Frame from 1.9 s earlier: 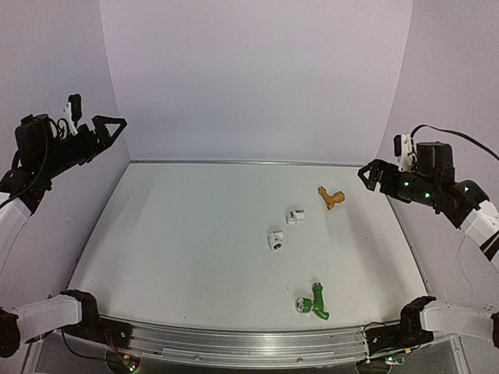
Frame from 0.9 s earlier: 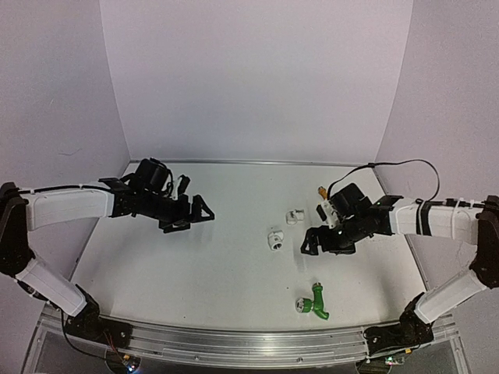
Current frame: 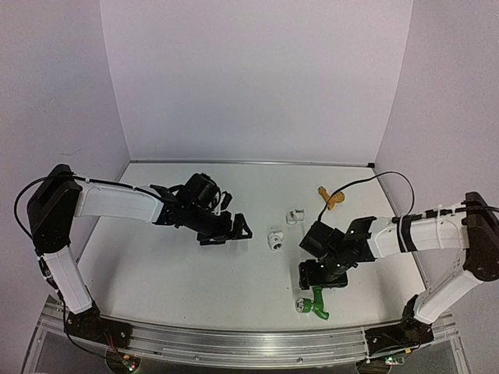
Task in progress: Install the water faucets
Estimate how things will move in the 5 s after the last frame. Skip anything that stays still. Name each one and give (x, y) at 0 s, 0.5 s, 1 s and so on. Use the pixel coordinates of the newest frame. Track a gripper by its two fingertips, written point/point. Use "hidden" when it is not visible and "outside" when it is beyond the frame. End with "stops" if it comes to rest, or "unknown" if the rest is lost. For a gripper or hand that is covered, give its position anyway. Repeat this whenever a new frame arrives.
left gripper: (252, 237)/(251, 235) (253, 232)/(251, 230) (239, 224)/(238, 222) (234, 222)/(233, 220) (234, 224)/(233, 222) (247, 230)/(233, 237) (266, 230)/(250, 247) (278, 238)/(268, 250) (280, 240)/(271, 250) (277, 244)/(269, 254) (281, 242)/(274, 249)
right gripper: (300, 288)/(302, 284) (297, 286)/(300, 282) (272, 266)/(272, 259) (270, 252)/(272, 244) (268, 248)/(272, 242) (270, 255)/(275, 247) (267, 257)/(274, 248) (269, 252)/(276, 244) (284, 257)/(291, 250) (306, 263)/(310, 259) (312, 277)/(318, 274)

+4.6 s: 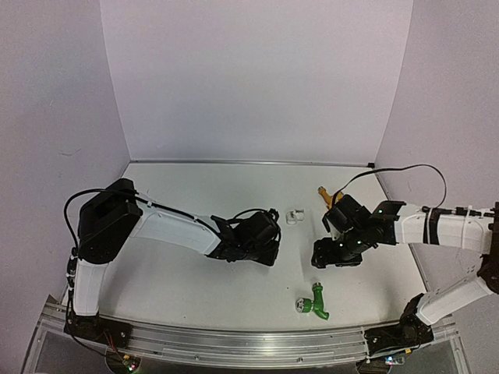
green faucet: (313, 303) (313, 303) (308, 296) (286, 254) (271, 196) (266, 196) (261, 195) (248, 203) (244, 203) (242, 204) (239, 201)
left gripper: (277, 245)/(269, 255) (282, 241)/(276, 247) (282, 235)/(277, 238) (273, 227)/(270, 227) (283, 218)/(278, 216) (278, 202)/(271, 198) (272, 199)/(265, 196) (253, 208)/(250, 204) (251, 210)/(248, 208) (253, 209)/(248, 215) (252, 208)/(248, 213)
right gripper: (312, 264)/(316, 261) (311, 282)/(318, 279) (307, 287)/(315, 286) (293, 247)/(297, 252) (279, 192)/(284, 202) (275, 192)/(280, 202) (271, 187)/(277, 196) (266, 193)/(270, 190) (261, 210)/(265, 207) (258, 209)/(262, 207) (255, 207)/(264, 204)

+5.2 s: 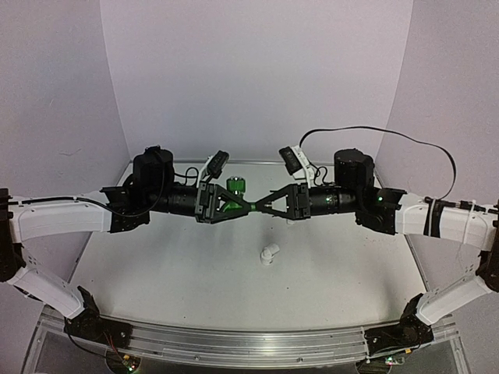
green faucet: (239, 199) (237, 199) (234, 199) (213, 207) (193, 214) (181, 223) (176, 228) (176, 229) (183, 223) (201, 205) (225, 181)
white elbow pipe fitting: (270, 253) (270, 253) (270, 253) (270, 253) (270, 253) (270, 253) (270, 253) (269, 254) (274, 235) (287, 200) (294, 180)
left gripper: (252, 207)/(248, 212) (250, 206)/(246, 210) (247, 205)/(243, 208) (225, 212)/(222, 213) (204, 220)/(201, 218) (192, 229)/(189, 227) (187, 234)/(184, 231) (187, 235)/(185, 233) (194, 228)/(192, 228) (212, 208)/(210, 213) (236, 183)/(234, 194)
right gripper: (254, 206)/(265, 203) (251, 206)/(262, 202) (249, 208)/(259, 203) (260, 231)/(266, 223) (269, 253)/(273, 243) (270, 264)/(268, 247) (270, 269)/(265, 249) (268, 267)/(265, 249) (269, 243)/(271, 229) (277, 205)/(282, 192) (283, 186)/(286, 166)

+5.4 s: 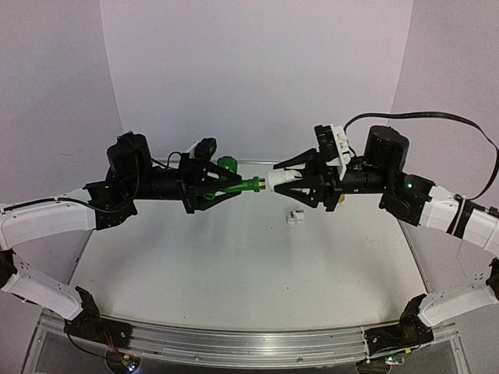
green faucet: (232, 178) (229, 172) (228, 169) (226, 166) (219, 162) (211, 158) (205, 156) (200, 148) (198, 143) (200, 141) (218, 135)
white elbow pipe fitting: (284, 181) (280, 175) (276, 175) (272, 176) (265, 173) (258, 169) (253, 170) (247, 163) (245, 157) (245, 152) (255, 143)
left gripper: (242, 179)/(242, 192) (241, 172)/(241, 185) (239, 169)/(237, 183) (237, 165)/(233, 180) (232, 161)/(227, 175) (226, 157)/(221, 170) (220, 156)/(215, 168) (216, 147)/(211, 156) (215, 147)/(211, 146) (218, 150)/(214, 139) (230, 143)/(227, 131)
right gripper: (274, 188)/(274, 167) (270, 181)/(269, 160) (266, 182)/(264, 161) (262, 184)/(260, 162) (254, 177)/(255, 159) (245, 170)/(250, 156) (241, 168)/(248, 158) (237, 157)/(251, 163) (235, 147)/(244, 163) (235, 139)/(235, 160) (243, 128)/(244, 151)

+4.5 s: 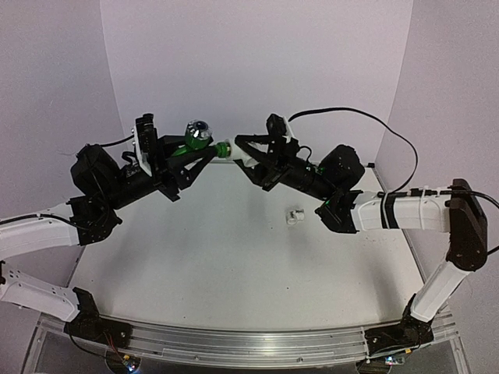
green faucet: (199, 142) (217, 135) (234, 128) (222, 132) (201, 111) (208, 136) (207, 133) (204, 135) (198, 142) (201, 140) (199, 146)
white elbow pipe fitting: (245, 153) (254, 143) (264, 134) (246, 144) (246, 126) (254, 152) (254, 149) (251, 150) (243, 153) (243, 142) (239, 157)
left gripper: (218, 150)/(213, 139) (229, 143)/(226, 131) (240, 136)/(239, 123) (232, 144)/(230, 135) (221, 118)/(218, 124) (225, 141)/(222, 151) (226, 139)/(222, 149) (223, 143)/(219, 148) (214, 156)/(214, 143) (213, 149)/(217, 132) (215, 159)/(214, 147)
right gripper: (235, 139)/(235, 161) (242, 129)/(243, 151) (250, 118)/(251, 142) (282, 136)/(285, 168) (280, 171)/(286, 153) (251, 165)/(264, 146) (243, 152)/(257, 140) (240, 147)/(253, 146) (234, 142)/(239, 163) (245, 126)/(245, 150) (282, 132)/(284, 157)

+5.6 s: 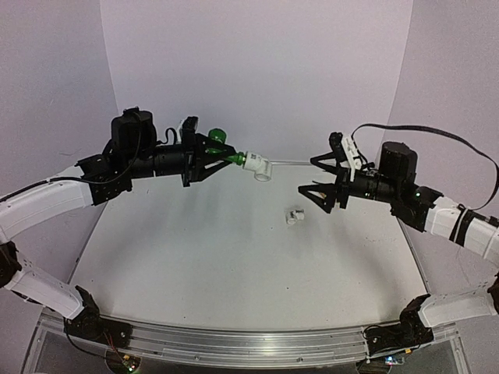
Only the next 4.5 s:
green faucet: (218, 150) (232, 168) (233, 173) (232, 171) (232, 169) (225, 155) (216, 139) (205, 149) (214, 147) (218, 153)
white elbow pipe fitting: (257, 166) (270, 181) (269, 185) (269, 183) (268, 180) (265, 169) (260, 148) (246, 139) (248, 148) (247, 167)
left gripper: (235, 150)/(233, 161) (247, 166)/(245, 179) (247, 171)/(246, 184) (246, 169)/(245, 182) (246, 168)/(244, 181) (240, 162)/(239, 163) (233, 151)/(232, 138) (219, 150)/(221, 136) (227, 154)/(227, 143) (231, 163)/(228, 160)
right gripper: (298, 189)/(310, 161) (269, 216)/(279, 172) (264, 206)/(274, 175) (263, 194)/(271, 173) (262, 191)/(271, 171) (259, 179)/(270, 164) (256, 152)/(265, 152) (245, 135)/(247, 150) (270, 141)/(273, 148) (297, 154)/(304, 150)

